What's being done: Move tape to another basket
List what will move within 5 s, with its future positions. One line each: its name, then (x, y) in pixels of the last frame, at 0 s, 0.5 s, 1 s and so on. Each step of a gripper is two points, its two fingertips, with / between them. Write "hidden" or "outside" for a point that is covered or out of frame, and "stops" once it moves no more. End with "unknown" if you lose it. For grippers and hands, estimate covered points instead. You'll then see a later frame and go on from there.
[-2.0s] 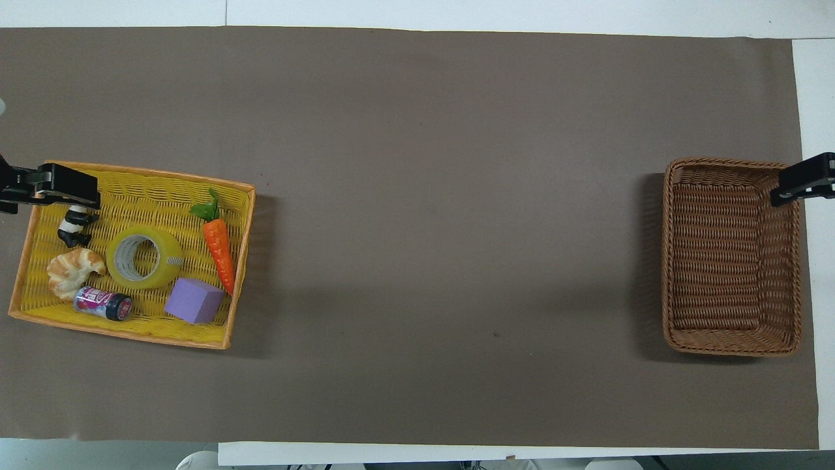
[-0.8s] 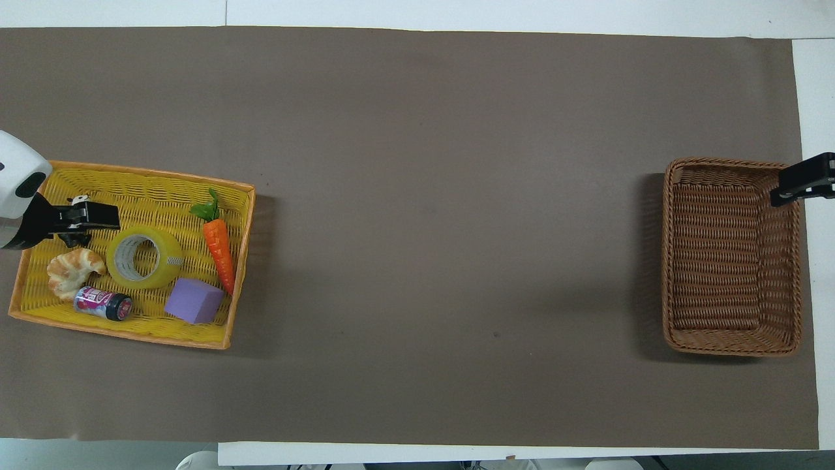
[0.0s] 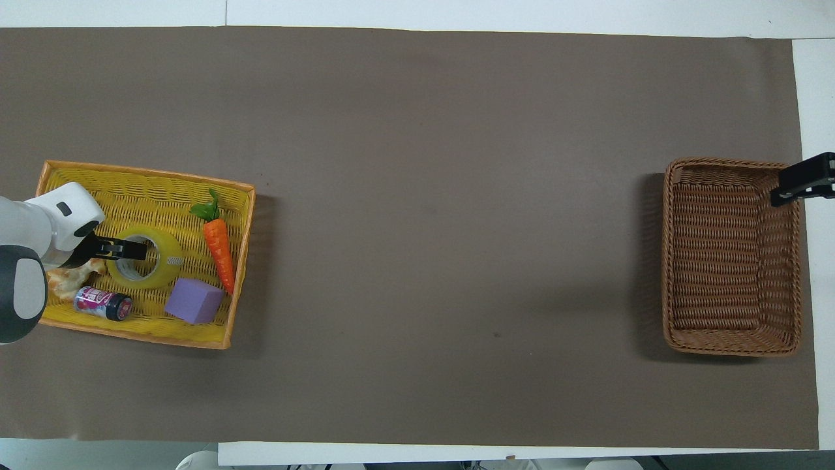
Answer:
yellow tape roll: (144, 257) (144, 257) (144, 257) (146, 260) (149, 251) (211, 242) (348, 266) (402, 288) stops
robot's left gripper: (138, 252)/(90, 248) (131, 260)/(85, 256) (135, 266)/(98, 262) (142, 271)/(111, 267) (130, 254)/(119, 252) (187, 221)/(175, 220) (330, 267)/(318, 266) (382, 289)/(370, 288) stops
robot's right gripper: (833, 209)/(766, 200) (833, 209)/(766, 200) (833, 209)/(766, 200) (833, 209)/(766, 200) (833, 209)/(766, 200) (833, 209)/(766, 200) (833, 209)/(766, 200) (775, 201)/(730, 195) (605, 210)/(587, 195) (469, 241)/(441, 226) (440, 266)/(408, 255)

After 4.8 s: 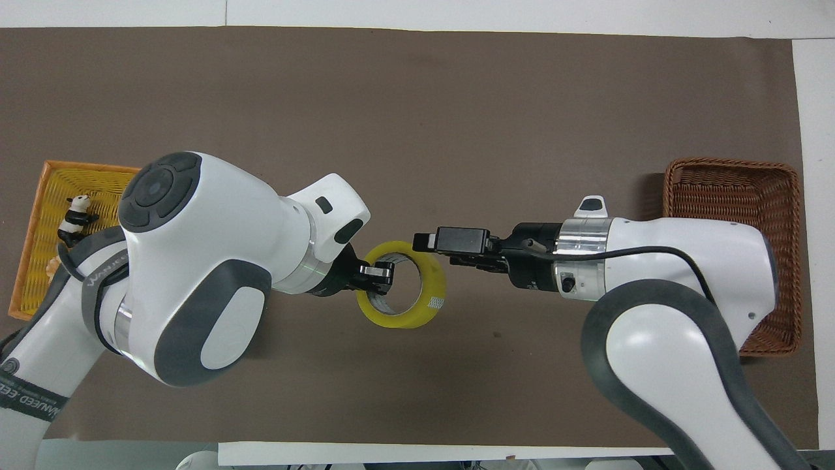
yellow tape roll: (401, 285) (401, 285) (401, 285) (401, 285) (400, 285) (399, 285) (399, 285) (399, 286) (444, 278) (608, 257) (742, 259)
robot's left gripper: (381, 285)/(368, 284) (381, 285)/(368, 285) (380, 285)/(368, 285) (380, 285)/(368, 285) (379, 285)/(367, 284) (380, 285)/(367, 285) (381, 285)/(366, 284) (372, 268)/(318, 268) (189, 204)/(124, 216) (105, 189)/(39, 211) (94, 189)/(29, 212)
robot's right gripper: (447, 256)/(416, 243) (440, 269)/(408, 258) (436, 272)/(407, 263) (434, 276)/(406, 268) (428, 276)/(410, 270) (428, 276)/(410, 270) (428, 276)/(410, 271) (427, 278)/(409, 272) (447, 274)/(430, 269) (646, 241)/(636, 239) (745, 251)/(741, 249)

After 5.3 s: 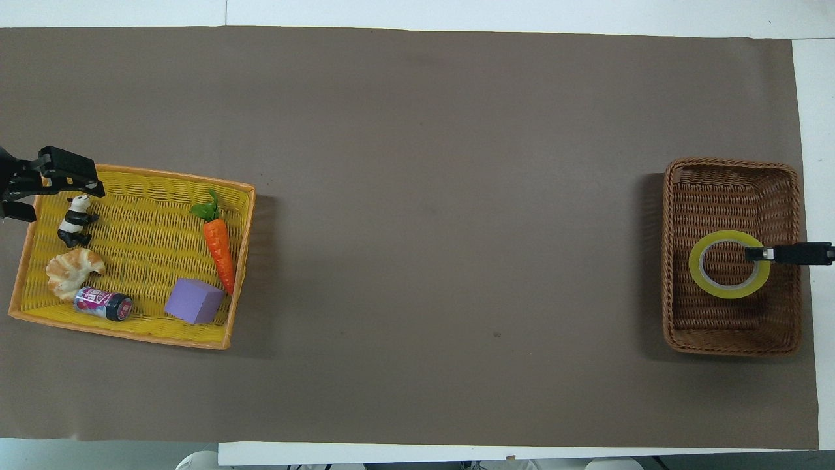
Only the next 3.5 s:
robot's left gripper: (94, 189)/(29, 212) (69, 177)/outside (78, 173)/(3, 193) (71, 169)/outside stops
robot's right gripper: (731, 254)/(727, 254) (724, 262)/(720, 263) (732, 261)/(723, 265) (776, 232)/(756, 246) outside/(794, 213) outside/(801, 209) outside/(809, 194) outside/(808, 198)

